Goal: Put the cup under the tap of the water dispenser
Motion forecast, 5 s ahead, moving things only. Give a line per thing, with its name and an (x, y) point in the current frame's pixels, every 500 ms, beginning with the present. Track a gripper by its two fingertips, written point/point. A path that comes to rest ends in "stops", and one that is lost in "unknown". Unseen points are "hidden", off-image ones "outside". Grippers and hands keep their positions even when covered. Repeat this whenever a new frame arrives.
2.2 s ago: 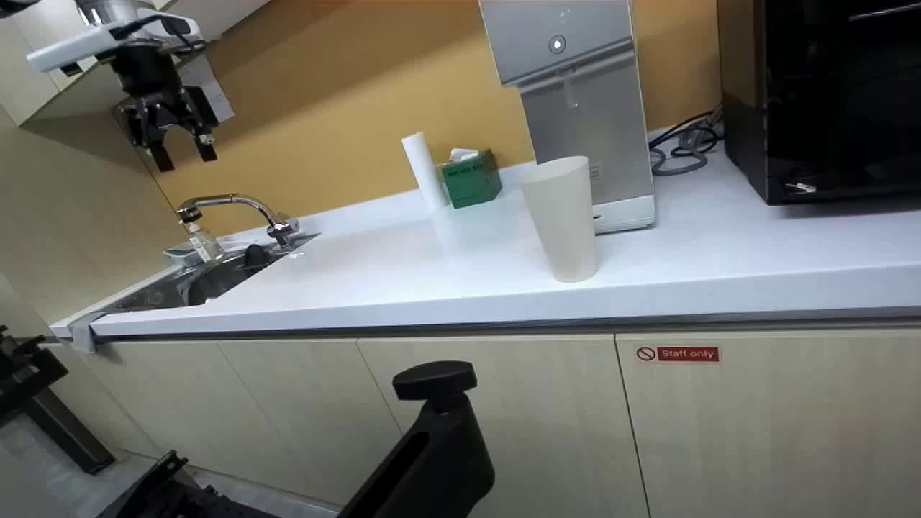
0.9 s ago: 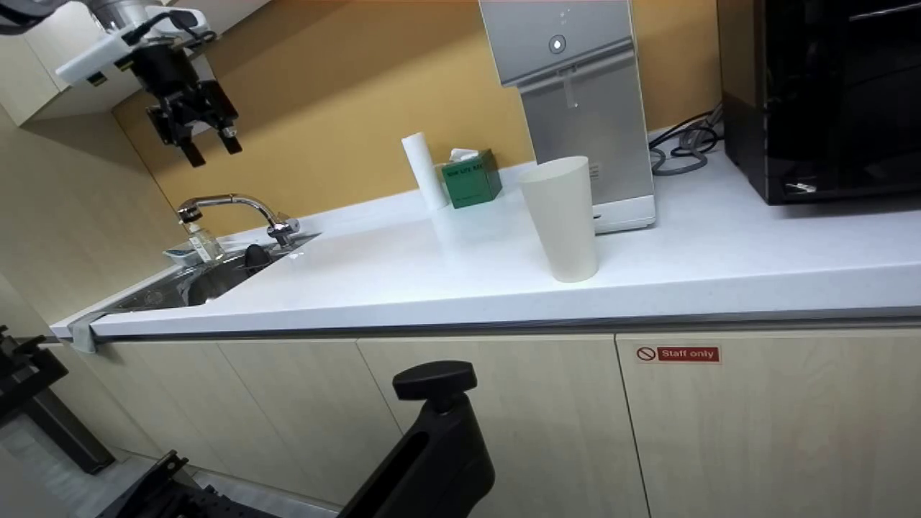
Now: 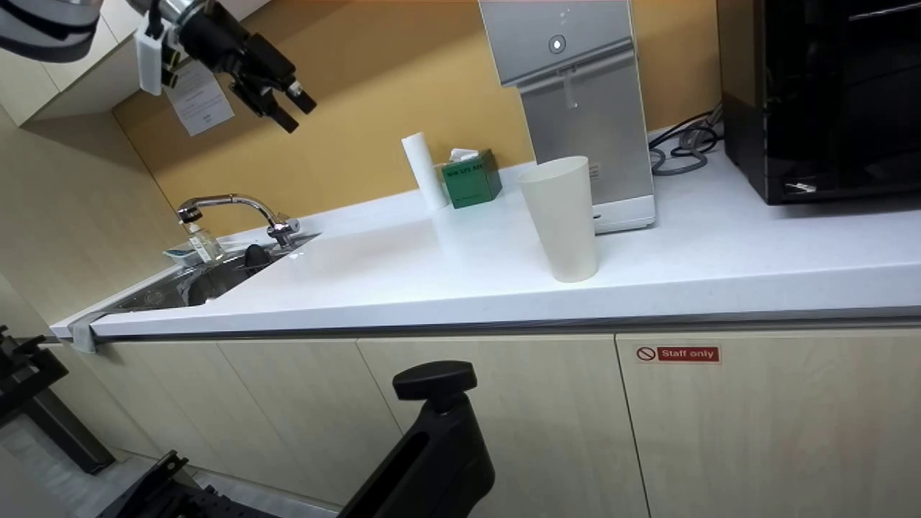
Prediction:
gripper: (313, 110)/(296, 129) (310, 90)/(300, 113) (335, 68)/(338, 102) (378, 120)/(380, 130) (407, 129)/(405, 130) (423, 124)/(419, 129) (459, 168)/(449, 159) (495, 212)/(481, 194) (515, 209)/(494, 198) (514, 199)/(488, 190) (522, 179)/(491, 175)

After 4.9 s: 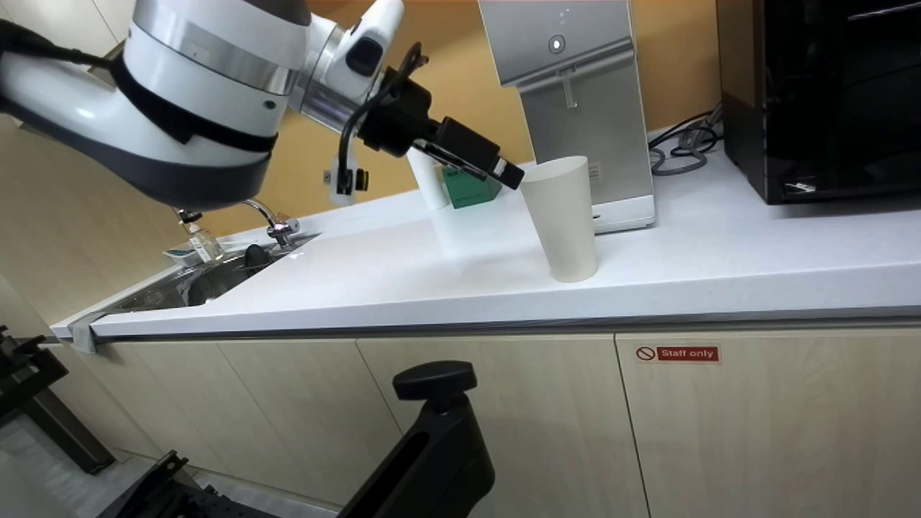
white plastic cup: (560, 217) (560, 217) (566, 214) (570, 213) (579, 207) (565, 184) (563, 176) (557, 173) (552, 172) (555, 176) (559, 179)
gripper: (520, 177)/(489, 174) (538, 199)/(505, 191) (566, 179)/(528, 177) (587, 197)/(548, 191) (596, 193)/(563, 189) (574, 172)/(546, 172) (572, 162)/(545, 164) (568, 159)/(541, 161) (559, 156)/(533, 158) (570, 162)/(544, 165) (566, 164)/(541, 168)

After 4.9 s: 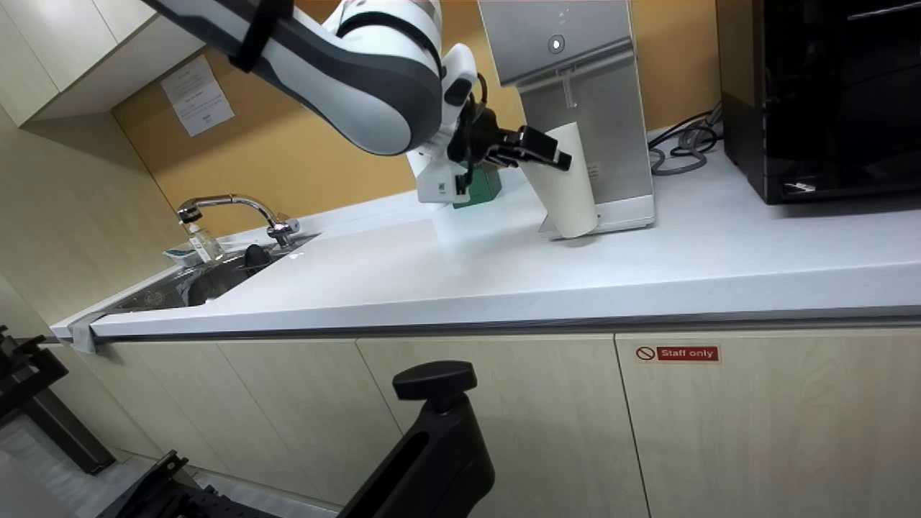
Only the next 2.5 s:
white plastic cup: (560, 180) (552, 171) (561, 164) (573, 168) (577, 167) (583, 168)
gripper: (568, 164)/(543, 168) (559, 154)/(534, 159) (568, 150)/(543, 154) (587, 155)/(560, 156) (591, 153)/(554, 154) (582, 163)/(547, 161)

